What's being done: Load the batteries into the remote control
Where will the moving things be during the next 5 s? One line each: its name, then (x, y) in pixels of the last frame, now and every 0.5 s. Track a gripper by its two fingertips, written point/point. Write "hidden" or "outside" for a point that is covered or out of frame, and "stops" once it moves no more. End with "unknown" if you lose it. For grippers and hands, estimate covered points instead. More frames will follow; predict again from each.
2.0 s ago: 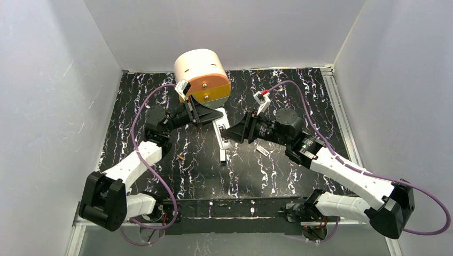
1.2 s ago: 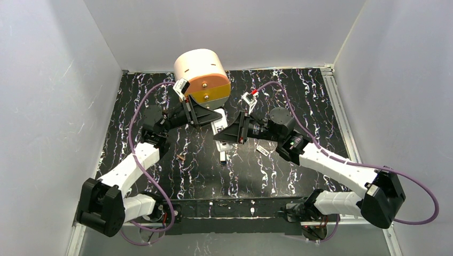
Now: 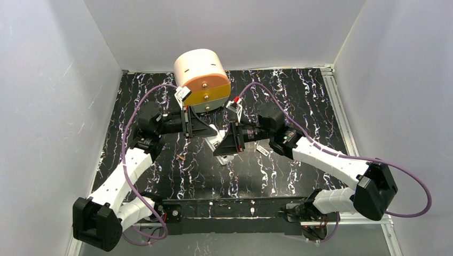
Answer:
white remote control with display: (219, 145) (218, 145) (207, 141) (203, 145) (202, 146) stops
small white battery cover: (263, 150) (263, 150) (263, 150) (263, 150) (262, 150) (261, 154) (267, 163) stops
robot's left gripper: (217, 132)/(218, 132) (216, 132)/(217, 132) (205, 130)/(208, 129) (202, 135)/(205, 134) (202, 136)/(205, 135) (202, 136)/(205, 135) (202, 137)/(205, 136) stops
robot's right gripper: (213, 152)/(213, 151) (213, 147)/(218, 142) (248, 126)/(254, 127) (262, 141)/(267, 143) (257, 143)/(263, 144) (249, 150)/(255, 150) (255, 164)/(261, 164) (261, 156)/(274, 157) (262, 163)/(275, 163) (264, 167)/(274, 166) (265, 166)/(269, 166)

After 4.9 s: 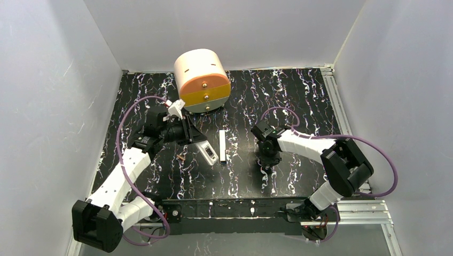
white remote control with display: (204, 149) (209, 151) (212, 153) (210, 155) (210, 155) (210, 154) (211, 153) (211, 154) (212, 155) (213, 155) (215, 152)
robot's left gripper: (204, 138)/(206, 137) (209, 141)/(211, 141) (211, 142)/(213, 142) (211, 145)/(213, 144) (211, 145)/(213, 144) (212, 143)/(214, 142) (211, 143)/(213, 143) (212, 144)/(214, 143) (213, 146)/(214, 144) (214, 147)/(216, 145) (216, 144)/(218, 142)
robot's right gripper: (265, 166)/(269, 166) (254, 162)/(259, 161) (227, 164)/(230, 162) (220, 162)/(223, 160) (220, 164)/(223, 161) (219, 165)/(222, 162) (219, 163)/(222, 160) (218, 164)/(221, 161) (218, 165)/(223, 162) (219, 167)/(225, 161) (215, 164)/(229, 153)

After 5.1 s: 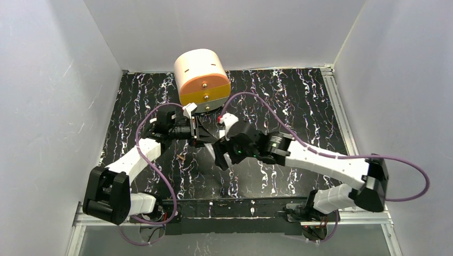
white remote control with display: (215, 151) (219, 145) (220, 136) (220, 130) (219, 129) (220, 133) (218, 139) (217, 140) (219, 135) (243, 123) (277, 125)
small white battery cover: hidden (224, 149) (225, 141) (225, 135) (224, 134) (225, 138) (222, 145) (220, 146) (219, 144) hidden hidden
robot's left gripper: (217, 143)/(218, 141) (218, 136)/(219, 134) (220, 123)/(221, 120) (221, 120)/(221, 117) (220, 119)/(221, 116) (220, 121)/(221, 119) (218, 126)/(218, 126) (217, 128)/(217, 129) (217, 126)/(218, 125) (195, 131)/(209, 128) (185, 135)/(202, 133)
robot's right gripper: (216, 162)/(231, 151) (223, 142)/(236, 144) (225, 134)/(232, 140) (230, 129)/(232, 134) (226, 130)/(227, 132) (227, 129)/(232, 134) (219, 143)/(223, 138) (214, 148)/(215, 146) (212, 143)/(213, 142) (242, 127)/(245, 128) (278, 125)/(283, 124)

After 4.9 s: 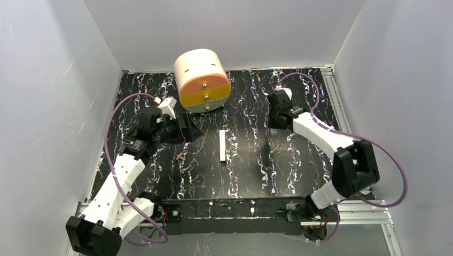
white remote control with display: (275, 122) (284, 133) stops
slim white remote control: (222, 146) (222, 146) (222, 146) (222, 146) (222, 146) (222, 146) hidden hidden (225, 136) (203, 115) (204, 118)
long white remote back cover: (222, 146) (222, 146) (222, 146) (222, 146) (222, 146) (222, 146) hidden hidden (225, 135) (203, 115) (204, 118)
robot's left gripper: (186, 135)/(203, 133) (181, 135)/(199, 132) (181, 135)/(199, 133) (179, 136)/(198, 133) (170, 131)/(189, 127) (167, 134)/(187, 129) (168, 136)/(187, 132) (168, 137)/(187, 132) (181, 137)/(199, 135) (197, 134)/(209, 133) (202, 126)/(210, 121)
robot's right gripper: (272, 125)/(276, 125) (288, 133)/(292, 132) (287, 137)/(291, 136) (275, 137)/(287, 133) (232, 139)/(247, 138) (214, 154)/(228, 152) (219, 157)/(228, 155) (222, 157)/(227, 157) (223, 149)/(227, 149) (204, 135)/(205, 135) (207, 138)/(208, 137)

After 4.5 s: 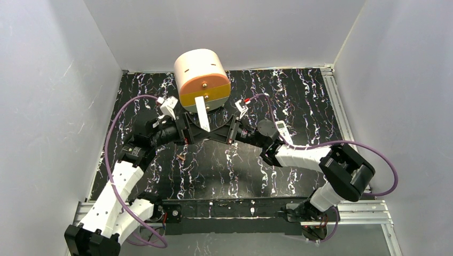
slim white remote control: (202, 115) (204, 118) (205, 121) (207, 127) (206, 138) (204, 132) (215, 114) (217, 113) (217, 114) (221, 116) (224, 125)
long white remote back cover: (202, 115) (204, 118) (205, 121) (207, 127) (206, 138) (203, 132) (215, 114) (217, 112) (217, 113) (221, 116) (224, 123)
robot's left gripper: (197, 134)/(209, 133) (202, 126)/(210, 121) (208, 121)/(210, 120) (212, 125)/(213, 125) (212, 137)/(212, 138) (208, 127)/(212, 135) (201, 114)/(210, 124) (203, 113)/(210, 121) (207, 115)/(210, 119) (209, 116)/(211, 119) (211, 121)/(213, 125)
robot's right gripper: (204, 135)/(205, 135) (207, 138)/(208, 137) (206, 140)/(206, 139) (210, 135)/(214, 130) (202, 121)/(205, 118) (205, 113)/(207, 114) (227, 104)/(228, 108) (230, 105)/(230, 110) (229, 106)/(229, 111) (231, 104)/(231, 116) (244, 118)/(251, 128)

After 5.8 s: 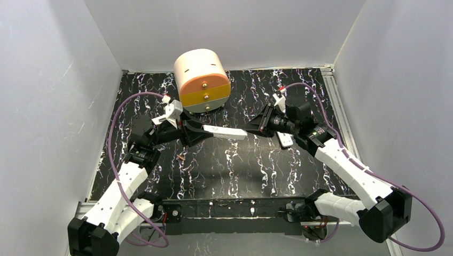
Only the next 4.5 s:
slim white remote control: (224, 132) (221, 134) (219, 132) (219, 133) (219, 134) (219, 134) (217, 135) (218, 137) (217, 138) (215, 140)
long white remote back cover: (225, 131) (224, 130) (224, 125) (223, 129) (222, 132) (222, 131) (222, 129) (223, 130) (227, 129) (238, 130)
robot's left gripper: (211, 126)/(213, 132) (210, 128)/(212, 133) (210, 128)/(212, 133) (210, 128)/(212, 133) (210, 129)/(212, 134) (209, 128)/(211, 133) (208, 130)/(210, 135) (209, 133)/(211, 138) (209, 133)/(211, 138) (206, 136)/(209, 140)
robot's right gripper: (242, 128)/(243, 128) (242, 125)/(244, 126) (240, 122)/(241, 124) (241, 122)/(246, 128) (236, 125)/(242, 134) (237, 124)/(238, 128) (240, 125)/(240, 128) (239, 123)/(239, 126) (240, 122)/(240, 122) (253, 123)/(253, 123)

